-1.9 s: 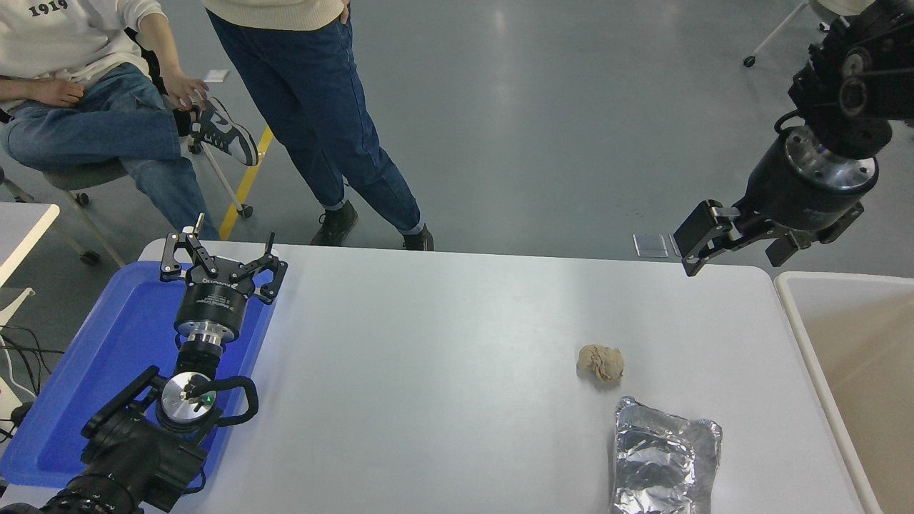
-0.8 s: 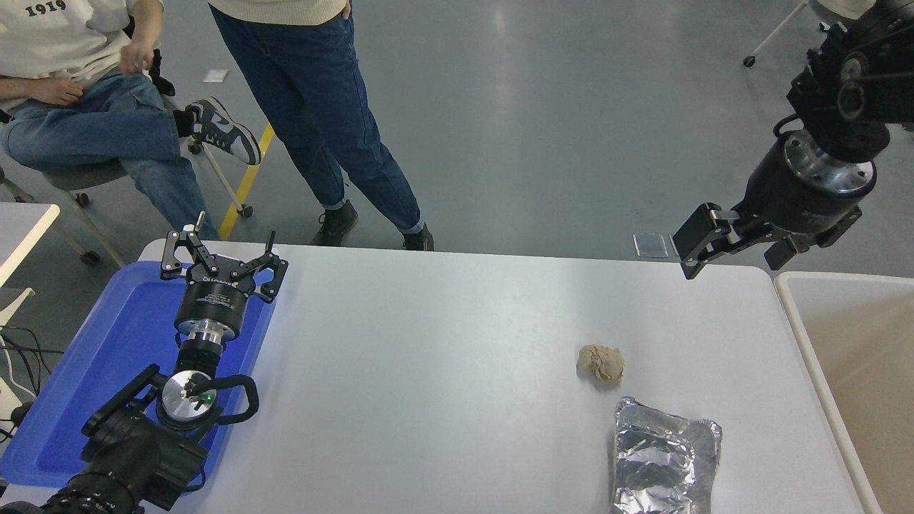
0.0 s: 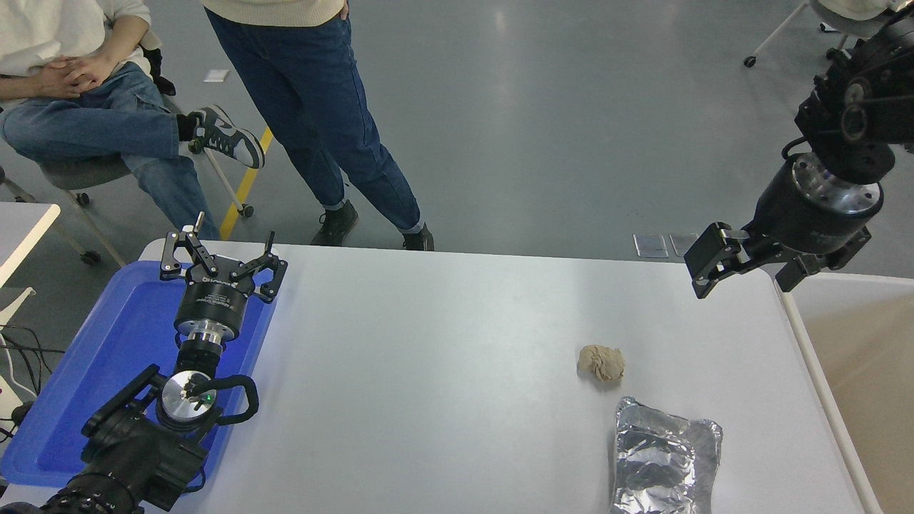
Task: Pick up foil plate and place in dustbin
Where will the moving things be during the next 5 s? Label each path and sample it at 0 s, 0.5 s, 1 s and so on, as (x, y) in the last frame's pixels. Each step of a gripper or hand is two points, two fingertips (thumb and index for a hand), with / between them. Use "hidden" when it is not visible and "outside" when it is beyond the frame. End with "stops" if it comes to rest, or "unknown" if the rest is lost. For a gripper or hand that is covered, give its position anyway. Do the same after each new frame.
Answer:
silver foil tray: (665, 473) (665, 473) (665, 473) (665, 473) (665, 473) (665, 473) (665, 473) (662, 473) (661, 473) (689, 456) (738, 411)
left hand: (70, 64)/(87, 79) (91, 84)/(103, 97) (103, 95)/(113, 108) (125, 123)/(135, 135) (180, 230)/(181, 244) (197, 228)/(205, 236) (191, 221)/(197, 233) (188, 223)/(191, 236) (190, 213)/(189, 228) (192, 211)/(189, 227) (177, 190)/(179, 203)
right hand: (59, 61)/(63, 80) (77, 76)/(75, 89) (85, 84)/(79, 96) (104, 96)/(108, 108) (150, 103)/(161, 123) (153, 101)/(166, 121) (153, 100)/(164, 120) (152, 98)/(163, 118) (151, 100)/(162, 120) (150, 100)/(159, 120) (144, 110)/(153, 127)
robot's right gripper: (707, 291)/(785, 285) (728, 319)/(807, 324) (768, 386)/(843, 405) (725, 433)/(792, 454) (694, 477)/(756, 500) (683, 494)/outside (687, 502)/(719, 513) (696, 507)/(696, 507) (695, 512)/(695, 512) (730, 490)/(730, 490) (794, 436)/(794, 436)

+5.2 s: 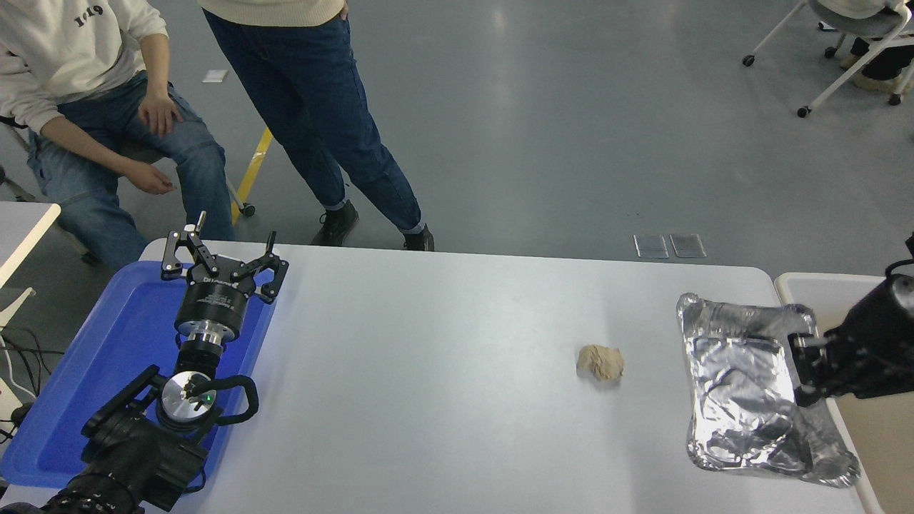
silver foil tray: (760, 388) (780, 291) (790, 248) (881, 241) (913, 257) hidden hidden hidden (913, 388) (913, 376) (891, 408)
left hand: (167, 177)/(173, 188) (62, 50)/(77, 60) (71, 65)/(84, 76) stops
right hand: (140, 116)/(150, 131) (51, 41)/(47, 52) (62, 55)/(54, 69) stops
robot's right gripper: (808, 412)/(808, 412) (835, 292)/(835, 292) (846, 247)/(846, 247) outside outside outside outside outside outside outside outside

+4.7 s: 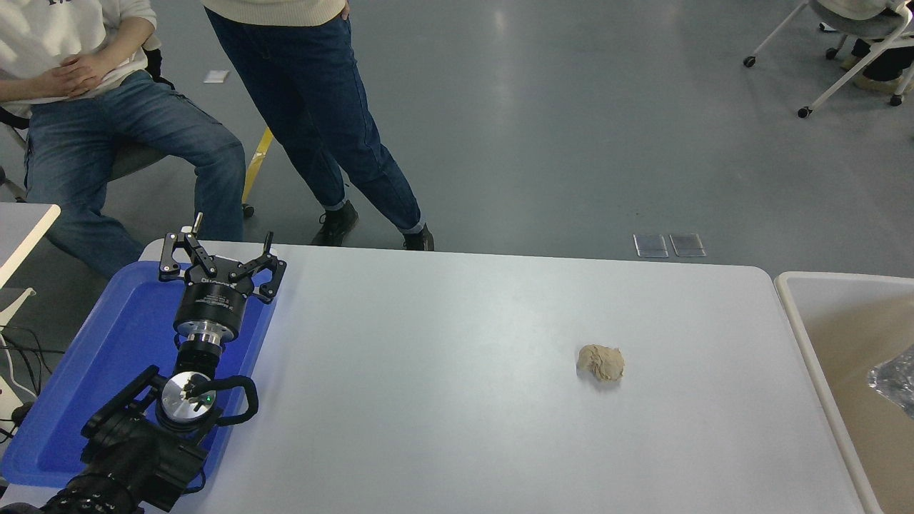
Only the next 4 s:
silver foil tray: (913, 377) (878, 426) hidden hidden hidden hidden hidden hidden hidden
robot's right gripper: outside outside outside outside outside outside (891, 393)/outside (814, 362)/(906, 381) (724, 302)/(808, 304)

